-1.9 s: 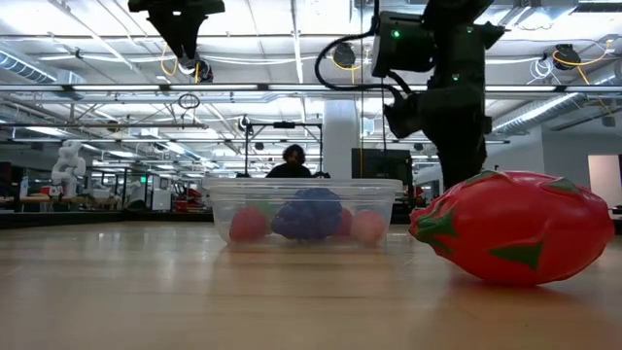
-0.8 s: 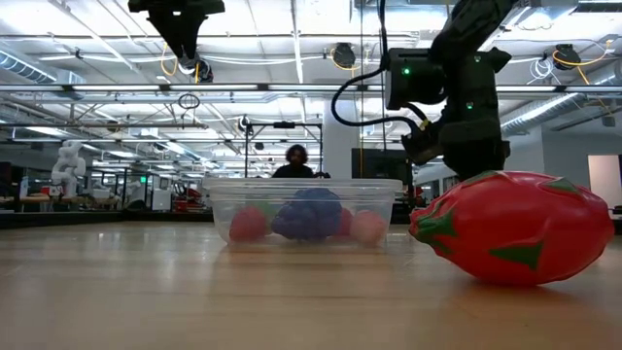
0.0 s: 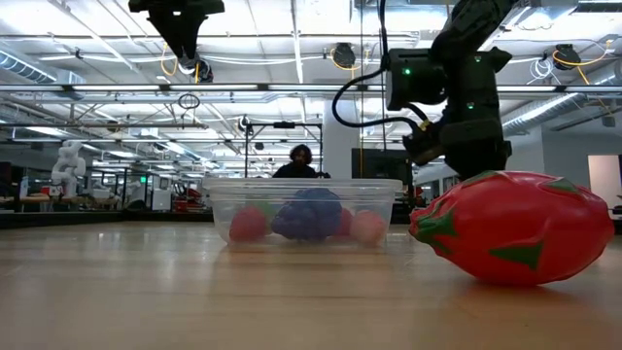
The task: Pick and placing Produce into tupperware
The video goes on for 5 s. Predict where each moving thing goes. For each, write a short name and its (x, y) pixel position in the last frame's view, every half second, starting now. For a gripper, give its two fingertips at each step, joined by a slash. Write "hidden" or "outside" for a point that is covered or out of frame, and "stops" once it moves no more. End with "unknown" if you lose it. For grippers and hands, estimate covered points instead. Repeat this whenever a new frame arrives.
robot's right gripper: (484, 221)/(489, 225) (473, 221)/(480, 225) (476, 220)/(479, 225) (490, 221)/(487, 225) (507, 221)/(496, 225) (527, 221)/(513, 223) (525, 221)/(513, 223) stops

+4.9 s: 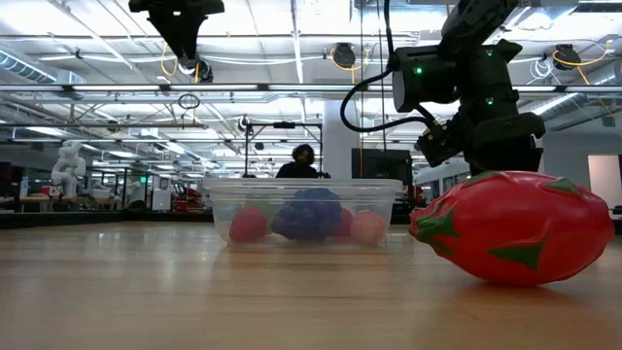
purple striped toy onion: hidden hidden (403, 122) (348, 86) (318, 105) (317, 112) (349, 160) (352, 175) (349, 172) stops
robot's right gripper: (521, 222)/(515, 223) (504, 204)/(498, 207) (403, 124)/(410, 146) (337, 38)/(338, 87) (303, 83)/(303, 123) (320, 114)/(319, 125) (351, 169)/(347, 174) (355, 184)/(350, 187) (354, 180)/(346, 184) stops

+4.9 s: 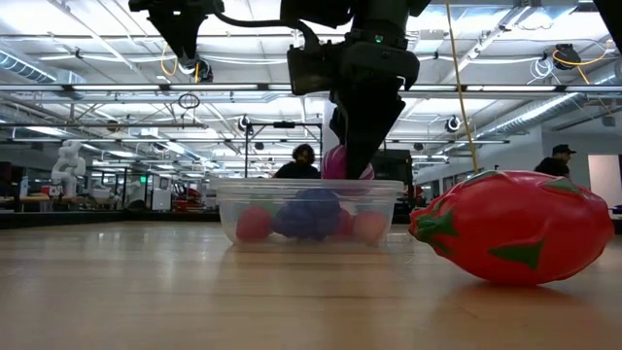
purple striped toy onion: (347, 170) (347, 170) (348, 170) (352, 175) (361, 186) (361, 192) (359, 196) (357, 199) stops
robot's right gripper: (350, 178)/(346, 183) (348, 177)/(348, 183) (349, 177)/(349, 183) (351, 177)/(351, 183) (363, 197)/(363, 201) (362, 197)/(363, 201) (362, 197)/(364, 201) (366, 195)/(365, 202) (353, 166)/(353, 180) (375, 128)/(372, 148) (426, 39)/(412, 92)

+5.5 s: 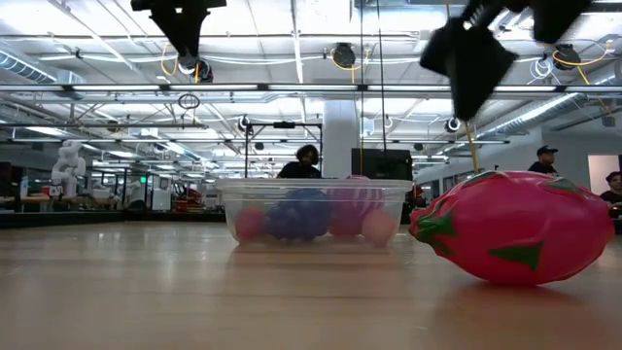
red toy dragon fruit: (513, 227) (513, 227) (509, 227) (494, 226) (475, 226) (470, 226) (467, 217) (453, 175) (409, 146) (345, 126) (294, 111)
robot's right gripper: (520, 31)/(456, 105) (530, 113)/(465, 172) (506, 135)/(452, 189) (506, 183)/(456, 220) (497, 206)/(450, 238) (494, 216)/(448, 248) (485, 220)/(453, 244) (490, 195)/(455, 232) (424, 83)/(393, 140) (313, 82)/(306, 111) (296, 115)/(294, 134)

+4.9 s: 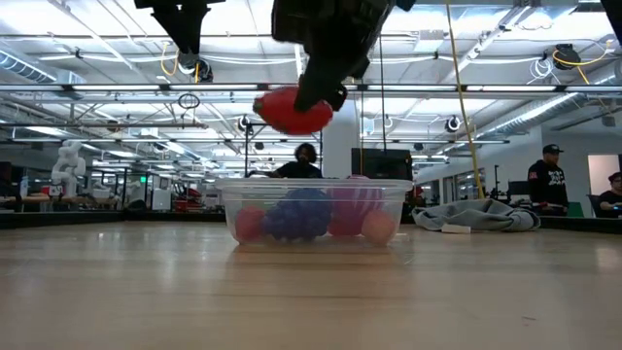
red toy dragon fruit: (294, 110) (294, 117) (298, 109) (305, 100) (309, 134) (295, 157) (298, 170) (290, 168) stops
robot's right gripper: (296, 106)/(293, 126) (296, 120)/(294, 138) (296, 119)/(295, 137) (311, 95)/(309, 108) (316, 140)/(315, 150) (304, 158)/(302, 166) (302, 173)/(300, 179) stops

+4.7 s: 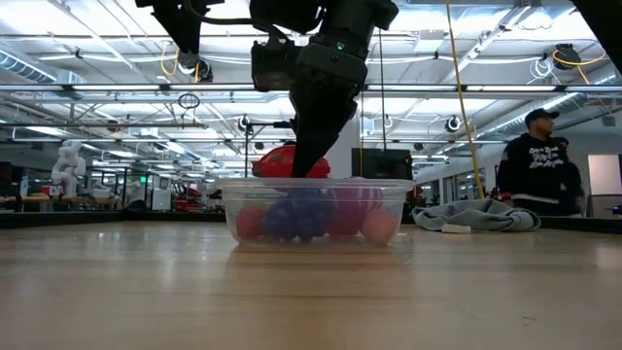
red toy dragon fruit: (292, 168) (293, 169) (290, 190) (290, 199) stops
robot's left gripper: (188, 53)/(196, 55) (188, 53)/(196, 55) (188, 53)/(196, 55) (187, 51)/(195, 53) (147, 11)/(156, 10) (106, 42)/(110, 34) (168, 51)/(165, 37) (165, 77)/(166, 67) (145, 84)/(144, 73) (155, 86)/(152, 75) (151, 85)/(142, 74)
robot's right gripper: (297, 175)/(297, 181) (299, 175)/(298, 182) (302, 175)/(300, 183) (307, 141)/(305, 154) outside/(351, 37) outside/(429, 7) (507, 2)/(468, 52) (457, 65)/(441, 93) (489, 34)/(462, 69) (501, 43)/(473, 79) (525, 36)/(483, 74)

